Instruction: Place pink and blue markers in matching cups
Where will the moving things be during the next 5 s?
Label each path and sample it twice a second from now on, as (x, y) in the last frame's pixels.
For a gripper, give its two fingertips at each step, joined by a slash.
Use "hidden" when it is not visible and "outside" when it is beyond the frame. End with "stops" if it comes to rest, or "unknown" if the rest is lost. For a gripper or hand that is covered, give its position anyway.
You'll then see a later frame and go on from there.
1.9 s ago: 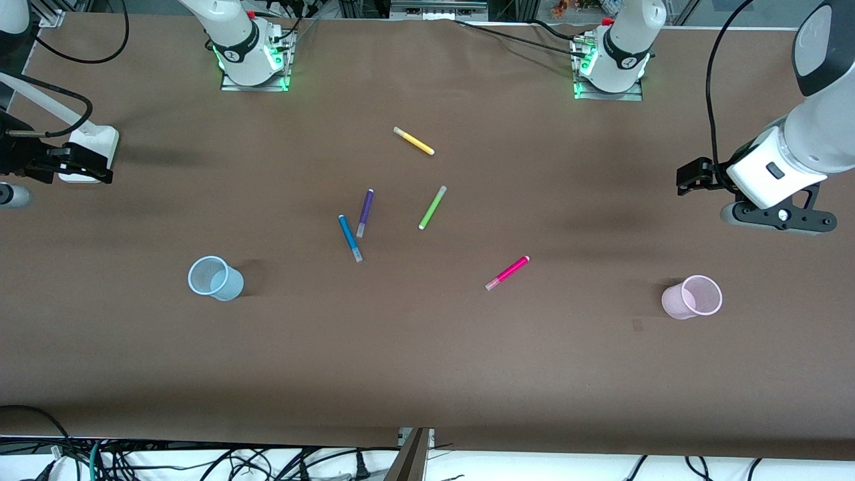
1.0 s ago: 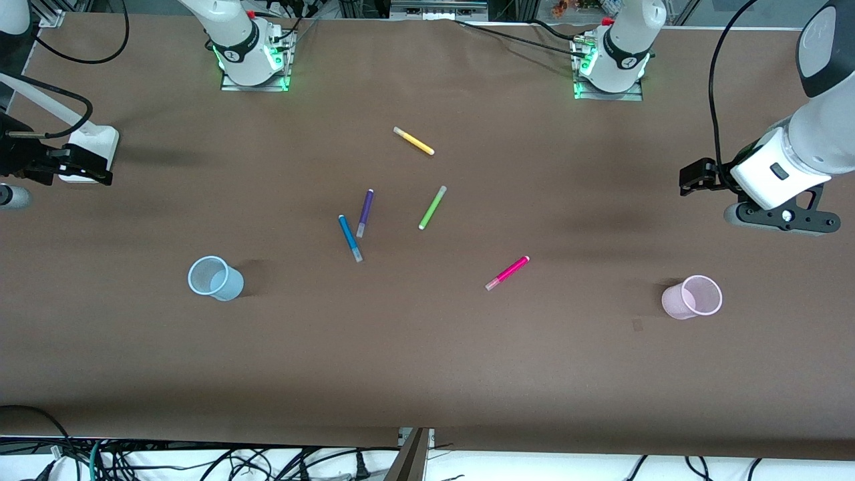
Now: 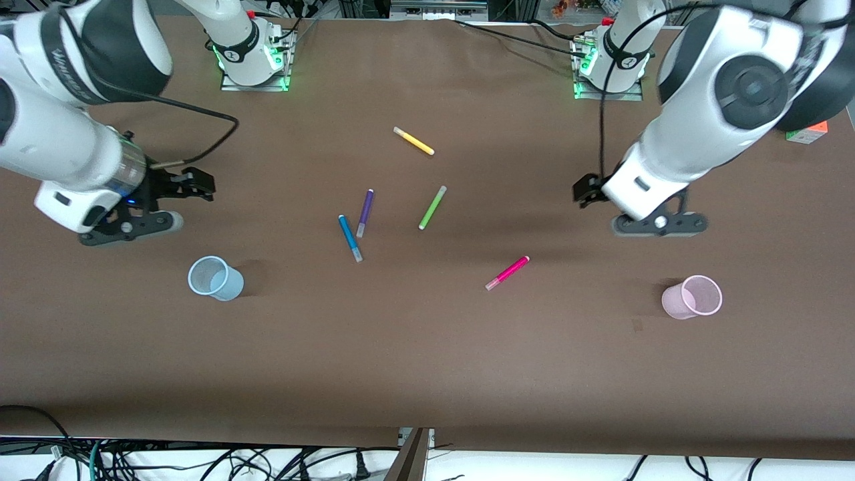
pink marker: (508, 273) (508, 273) (508, 273) (508, 273) hidden hidden (508, 273) (530, 287) (582, 303) (642, 309) (692, 306)
robot's left gripper: (582, 203)/(631, 203) (556, 235)/(600, 237) (536, 275)/(576, 280) (526, 281)/(562, 292) (501, 273)/(535, 288) (501, 263)/(531, 281) (500, 267)/(514, 276) (512, 279)/(518, 283) (580, 294)/(587, 298) (643, 311)/(648, 318) (686, 307)/(690, 314)
robot's right gripper: (159, 207)/(209, 197) (218, 234)/(262, 221) (255, 254)/(295, 239) (297, 272)/(333, 256) (326, 271)/(358, 254) (334, 268)/(367, 254) (337, 265)/(369, 253) (347, 261)/(364, 254) (353, 259)/(359, 257) (342, 273)/(347, 271) (303, 271)/(309, 267)

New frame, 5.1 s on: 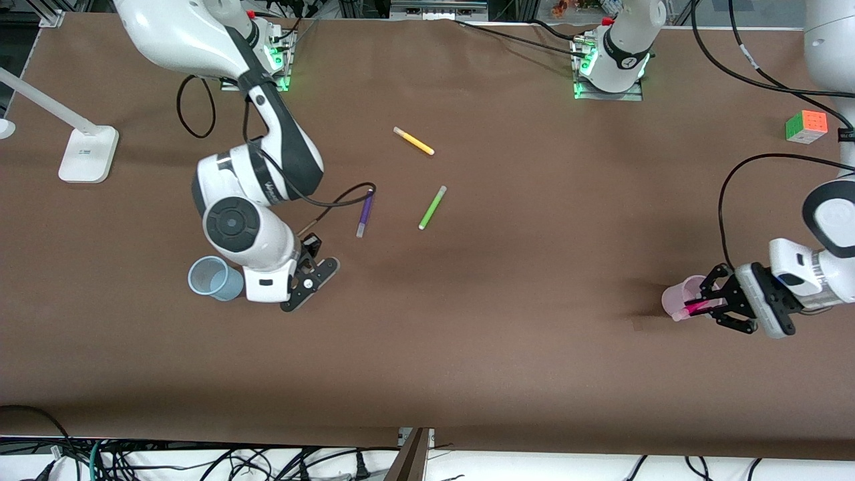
blue marker: hidden hidden hidden (230, 278) (216, 275) (216, 270) (214, 265) (214, 270) (215, 276) stops
robot's left gripper: (688, 305)/(692, 313) (699, 295)/(702, 303) (695, 292)/(698, 300) (694, 290)/(696, 298) (701, 285)/(709, 309) (736, 271)/(760, 311) (707, 233)/(754, 262) (650, 204)/(705, 219) (641, 193)/(694, 202) (660, 176)/(715, 183) (676, 183)/(729, 188)
robot's right gripper: (300, 271)/(305, 266) (272, 276)/(276, 270) (254, 283)/(256, 276) (238, 283)/(240, 276) (227, 280)/(227, 273) (233, 273)/(233, 266) (232, 264)/(231, 257) (230, 267)/(229, 253) (214, 282)/(221, 242) (181, 281)/(202, 247) (157, 253)/(191, 232)

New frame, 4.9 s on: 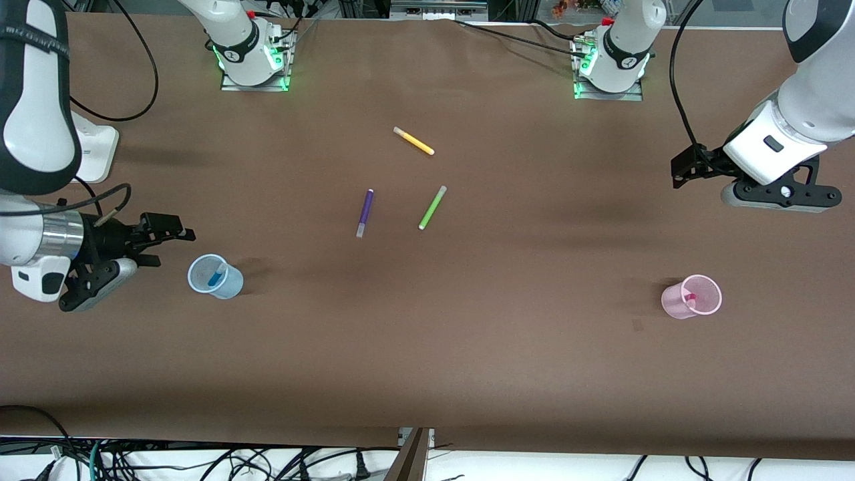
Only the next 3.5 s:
robot's right gripper: (159, 259)/(192, 236) (132, 225)/(177, 213) (123, 192)/(171, 186) (80, 167)/(132, 164) (60, 157)/(115, 156) (62, 153)/(117, 153) (70, 150)/(124, 153) (77, 152)/(129, 154)

